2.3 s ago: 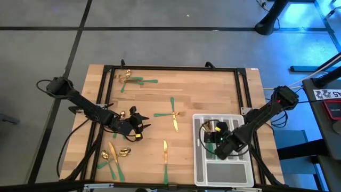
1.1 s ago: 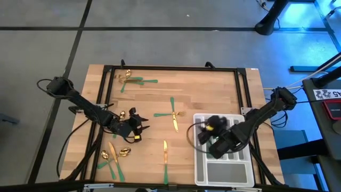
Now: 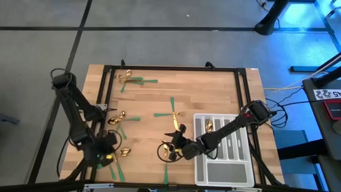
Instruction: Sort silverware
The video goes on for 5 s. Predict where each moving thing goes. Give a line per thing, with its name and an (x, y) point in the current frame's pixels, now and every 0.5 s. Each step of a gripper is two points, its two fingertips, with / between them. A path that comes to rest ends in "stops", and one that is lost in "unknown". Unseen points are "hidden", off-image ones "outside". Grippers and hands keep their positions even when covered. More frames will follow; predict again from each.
large gold spoon with green handle: (114, 158) (114, 158) (114, 158) (118, 154) (127, 146) (131, 143) (129, 140) (127, 138) (127, 138) (128, 137) (134, 135)
gold knife with green handle: (117, 162) (117, 162) (117, 162) (119, 160) (125, 154) (128, 151) (126, 149) (125, 147) (126, 148) (130, 149) (137, 146)
small gold spoon with green handle: (109, 164) (109, 164) (109, 164) (110, 160) (110, 152) stops
robot's left gripper: (115, 151)/(115, 152) (118, 150)/(119, 155) (119, 151)/(119, 159) (125, 148)/(125, 154) (137, 138)/(138, 141) (139, 138)/(139, 140) (133, 131)/(135, 138) (125, 138)/(126, 143) (124, 145)/(127, 149) (130, 146)/(132, 150) (136, 144)/(137, 147)

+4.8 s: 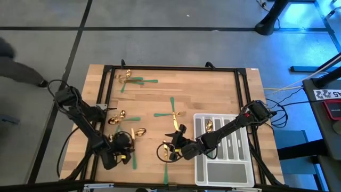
large gold spoon with green handle: (129, 137) (142, 132) (144, 132) (148, 133) (150, 134) (151, 134) (151, 132) (149, 130) (147, 132) (143, 145) (149, 145)
gold knife with green handle: (134, 149) (142, 142) (144, 142) (146, 143) (147, 144) (148, 144) (146, 144) (145, 143) stops
robot's left gripper: (133, 145)/(136, 149) (143, 142)/(143, 143) (147, 137)/(147, 138) (151, 137)/(151, 137) (147, 137)/(147, 141) (145, 134)/(146, 140) (142, 129)/(142, 131) (139, 118)/(140, 120) (137, 134)/(136, 136) (136, 141)/(135, 143) (137, 142)/(136, 144)
robot's right gripper: (162, 142)/(164, 135) (162, 142)/(164, 135) (162, 142)/(165, 135) (162, 140)/(164, 134) (162, 140)/(165, 134) (162, 140)/(165, 134) (163, 139)/(166, 132) (165, 142)/(167, 135) (150, 145)/(151, 138) (136, 149)/(137, 140) (135, 145)/(136, 144)

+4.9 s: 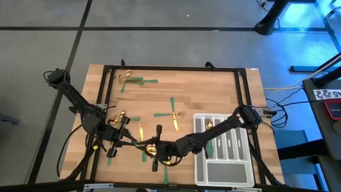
large gold spoon with green handle: (144, 147) (166, 138) (206, 135) (208, 137) (210, 139) stops
robot's left gripper: (137, 142)/(136, 144) (141, 139)/(139, 144) (140, 128)/(140, 134) (138, 124)/(139, 129) (138, 124)/(139, 129) (139, 124)/(140, 129) (142, 118)/(143, 123) (133, 114)/(135, 118) (122, 112)/(125, 116) (118, 109)/(124, 115) (127, 114)/(130, 119)
robot's right gripper: (135, 146)/(135, 144) (158, 132)/(158, 132) (210, 132)/(211, 132) (207, 139)/(208, 139) (208, 137)/(211, 137) (200, 133)/(204, 131) (162, 132)/(163, 127) (155, 140)/(156, 136) (153, 141)/(155, 136) (154, 143)/(155, 138) (155, 145)/(156, 140)

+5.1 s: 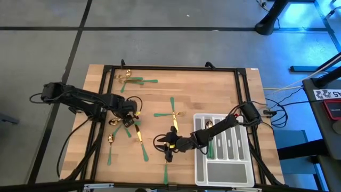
small gold spoon with green handle: (122, 124) (123, 125) (136, 125) (149, 121) (156, 122) (157, 121) (175, 127) (202, 128) (214, 141) (210, 140) (210, 140)
small gold fork with green handle: (124, 126) (126, 130) (134, 131) (135, 134) stops
robot's left gripper: (126, 114)/(129, 119) (131, 116)/(133, 118) (143, 116)/(143, 116) (155, 111)/(155, 111) (160, 112)/(160, 112) (161, 111)/(161, 112) (158, 112)/(158, 114) (155, 114)/(156, 116) (155, 116)/(156, 118) stops
robot's right gripper: (155, 145)/(156, 140) (155, 145)/(156, 140) (157, 145)/(158, 140) (159, 138)/(161, 134) (152, 126)/(154, 122) (152, 125)/(153, 124) (167, 131)/(167, 131) (204, 135)/(204, 135) (216, 141)/(216, 141) (212, 144)/(212, 144) (209, 143)/(214, 142)

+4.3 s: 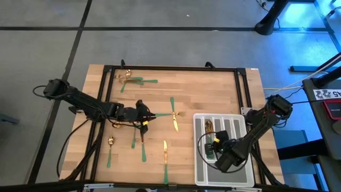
small gold spoon with green handle: (110, 152) (110, 152) (110, 152) (110, 152) (110, 152) (110, 152) hidden hidden (144, 137) (150, 139) (149, 151)
robot's left gripper: (155, 116)/(156, 118) (155, 116)/(156, 118) (155, 122)/(155, 124) (141, 125)/(142, 127) (109, 143)/(111, 144) (109, 144)/(114, 148) (113, 148)/(115, 150) (122, 145)/(122, 145) (143, 135)/(143, 135) (156, 138)/(156, 138) (154, 150)/(154, 151)
robot's right gripper: (213, 144)/(213, 144) (211, 143)/(212, 143) (201, 135)/(206, 132) (173, 143)/(176, 137) (168, 143)/(170, 137) (167, 143)/(169, 137) (167, 144)/(170, 137) (167, 144)/(169, 138) (168, 146)/(170, 139) (164, 144)/(166, 137) (165, 156)/(162, 151)

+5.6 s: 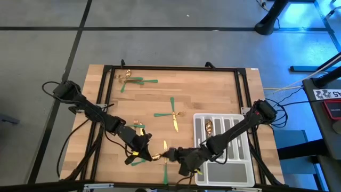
small gold spoon with green handle: (147, 160) (147, 160) (147, 160) (155, 152) (167, 135) (171, 130) (171, 130) (172, 130) (172, 129) (172, 131) (165, 139)
robot's left gripper: (152, 160)/(152, 160) (152, 160)/(151, 160) (152, 160)/(152, 160) (157, 148)/(155, 153) (163, 131)/(162, 139) (163, 134)/(163, 137) (164, 132)/(165, 134) (164, 134)/(164, 135) (165, 133)/(165, 133) (166, 133)/(166, 133) (165, 140)/(165, 140)
robot's right gripper: (165, 156)/(161, 156) (159, 156)/(156, 158) (157, 157)/(155, 159) (159, 149)/(159, 149) (178, 128)/(178, 128) (178, 124)/(178, 124) (179, 124)/(179, 124) (179, 124)/(179, 124) (186, 121)/(187, 115) (198, 127)/(201, 120) (172, 142)/(174, 135)

